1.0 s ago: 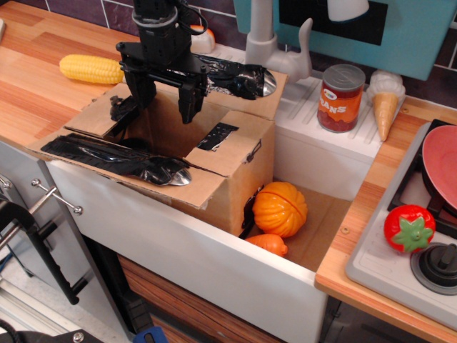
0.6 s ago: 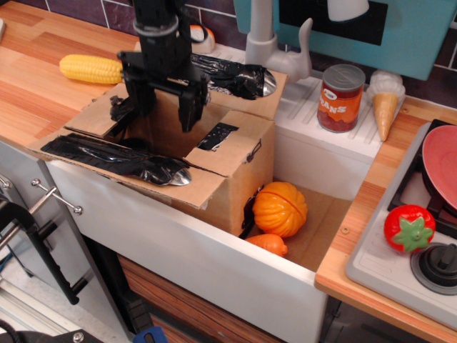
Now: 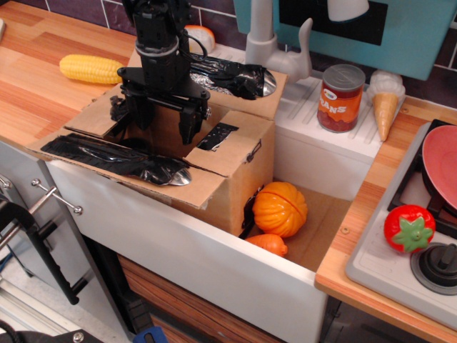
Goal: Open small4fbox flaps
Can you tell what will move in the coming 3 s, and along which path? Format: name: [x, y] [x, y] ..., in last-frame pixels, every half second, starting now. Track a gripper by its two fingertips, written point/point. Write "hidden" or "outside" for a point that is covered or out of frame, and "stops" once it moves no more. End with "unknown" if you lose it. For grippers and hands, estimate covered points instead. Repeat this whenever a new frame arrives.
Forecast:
black robot gripper: [143, 129]/[186, 144] [146, 144]/[189, 156] [144, 146]/[186, 151] [163, 139]/[208, 145] [187, 140]/[234, 147] [216, 154]/[264, 161] [245, 169]/[295, 176]

